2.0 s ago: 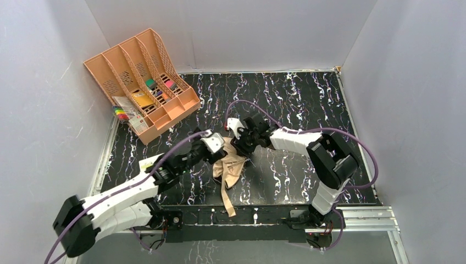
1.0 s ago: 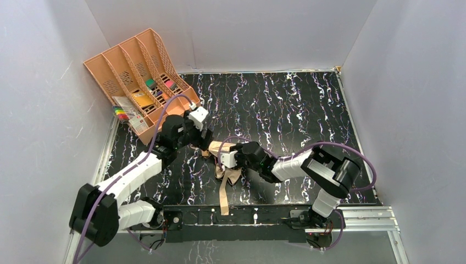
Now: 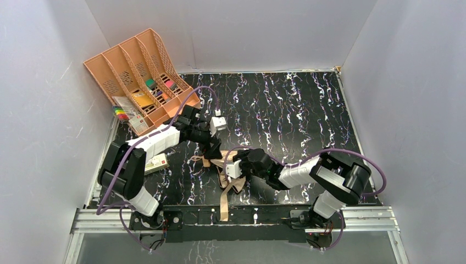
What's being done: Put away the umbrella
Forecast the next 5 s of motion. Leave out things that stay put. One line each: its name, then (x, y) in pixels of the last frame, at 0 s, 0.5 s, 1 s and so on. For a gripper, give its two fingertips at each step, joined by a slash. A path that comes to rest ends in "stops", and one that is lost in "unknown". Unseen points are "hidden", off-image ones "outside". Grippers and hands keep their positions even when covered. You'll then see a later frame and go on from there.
beige folding umbrella: (228, 168) (228, 167) (229, 166) (229, 163) (228, 160) (229, 158) (229, 158) (229, 158) (228, 154) (227, 150) (226, 146)
robot's left gripper: (219, 144)/(223, 157) (220, 153)/(223, 164) (223, 157)/(224, 162) (218, 150)/(220, 155) (219, 146)/(220, 152) (220, 148)/(221, 153) (221, 148)/(221, 153) (220, 147)/(221, 153) (215, 142)/(220, 152) (194, 135)/(209, 145) (195, 124)/(209, 131)
robot's right gripper: (238, 159)/(238, 152) (238, 160)/(238, 152) (240, 160)/(240, 152) (240, 166)/(244, 151) (253, 142)/(264, 132) (238, 140)/(246, 128) (232, 152)/(236, 141) (232, 154)/(235, 148) (230, 152)/(233, 145) (231, 145)/(234, 137) (236, 147)/(238, 137)

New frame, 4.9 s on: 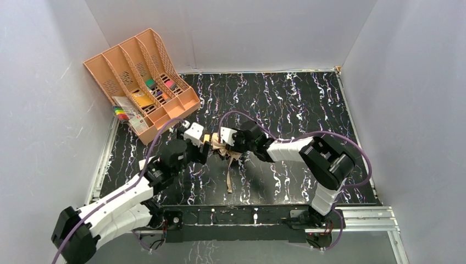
beige folding umbrella: (226, 147) (226, 146) (226, 146) (227, 147) (228, 147) (230, 147) (231, 147) (230, 147) (232, 147) (239, 151) (238, 151)
robot's left gripper: (193, 138)/(209, 146) (212, 122)/(222, 132) (221, 137)/(227, 147) (223, 142)/(226, 148) (224, 143)/(227, 150) (223, 144)/(227, 150) (220, 146)/(226, 151) (219, 146)/(225, 152) (222, 149)/(228, 154) stops
robot's right gripper: (234, 145)/(236, 137) (236, 147)/(238, 137) (236, 147)/(237, 138) (236, 148)/(236, 138) (240, 153)/(242, 137) (245, 154)/(258, 148) (241, 165)/(253, 166) (237, 159)/(241, 160) (256, 156)/(256, 156) (263, 162)/(263, 162) (263, 167)/(263, 167)

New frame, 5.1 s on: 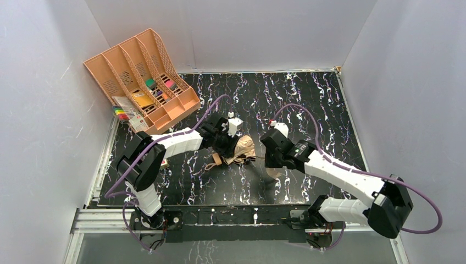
beige folding umbrella: (238, 151) (237, 151) (231, 145) (227, 141) (229, 144) (231, 147) (235, 150) (236, 152) (236, 153) (236, 154) (233, 144)
robot's left gripper: (225, 151)/(231, 155) (224, 150)/(231, 155) (215, 142)/(222, 147) (214, 137)/(220, 144) (218, 139)/(222, 146) (225, 145)/(227, 152) (227, 146)/(228, 153) (227, 147)/(228, 154) (227, 148)/(228, 155) (225, 149)/(227, 157) (202, 139)/(218, 150)
robot's right gripper: (269, 163)/(269, 163) (270, 171)/(270, 171) (272, 188)/(272, 188) (265, 186)/(274, 184) (268, 150)/(280, 150) (249, 127)/(262, 120) (237, 137)/(243, 126) (240, 146)/(246, 136) (240, 151)/(244, 144) (240, 152)/(242, 150) (240, 142)/(242, 139)

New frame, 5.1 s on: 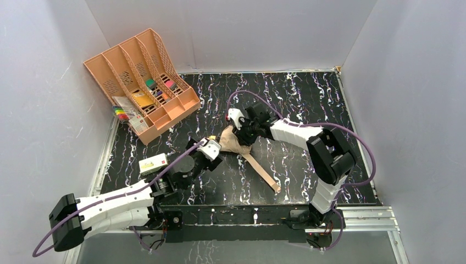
robot's left gripper: (204, 137)/(219, 149) (196, 128)/(215, 141) (200, 120)/(213, 135) (217, 127)/(225, 141) (223, 122)/(229, 136) (232, 131)/(237, 145) (235, 139)/(238, 149) (234, 144)/(235, 149) (229, 145)/(231, 151) stops
robot's right gripper: (241, 143)/(243, 140) (238, 139)/(240, 135) (239, 139)/(241, 135) (243, 141)/(244, 137) (246, 144)/(246, 140) (245, 144)/(245, 141) (245, 145)/(245, 141) (246, 155)/(250, 143) (261, 167)/(274, 161) (268, 165)/(283, 162) (274, 168)/(280, 167)

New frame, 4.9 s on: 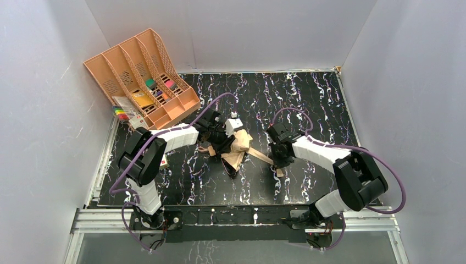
beige folding umbrella: (234, 150) (231, 151) (232, 152) (232, 153) (232, 154) (233, 156) (235, 159) (235, 160) (235, 160) (235, 158) (235, 154)
robot's left gripper: (226, 146)/(229, 151) (224, 144)/(227, 149) (224, 151)/(227, 155) (224, 152)/(227, 157) (224, 150)/(227, 156) (228, 150)/(230, 157) (228, 151)/(230, 158) (228, 152)/(230, 158) (228, 152)/(230, 158) (225, 152)/(227, 160) (210, 143)/(221, 153)
robot's right gripper: (278, 167)/(278, 167) (256, 182)/(256, 182) (236, 200)/(236, 200) (235, 204)/(235, 204) (253, 193)/(265, 191) (254, 154)/(270, 147) (246, 146)/(255, 134) (239, 153)/(243, 139) (238, 162)/(240, 150) (238, 160)/(239, 158) (241, 155)/(242, 151)

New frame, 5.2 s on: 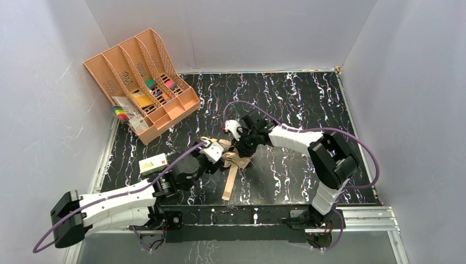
beige folding umbrella: (234, 153) (232, 149) (229, 146) (229, 151) (225, 157) (224, 158) (225, 159) (225, 159) (226, 159) (228, 159) (231, 158)
robot's left gripper: (208, 142)/(220, 152) (178, 130)/(194, 133) (184, 119)/(199, 124) (206, 120)/(218, 133) (212, 144)/(218, 160) (218, 147)/(222, 161) (218, 156)/(220, 163) (218, 157)/(220, 164) (217, 153)/(221, 160) (219, 151)/(223, 159) (222, 152)/(225, 159)
robot's right gripper: (241, 154)/(242, 151) (241, 148)/(243, 143) (240, 149)/(242, 144) (237, 156)/(237, 152) (234, 158)/(233, 154) (233, 159)/(233, 155) (233, 160)/(233, 156) (235, 172)/(235, 156) (245, 167)/(254, 152) (255, 143)/(269, 136) (245, 138)/(255, 128)

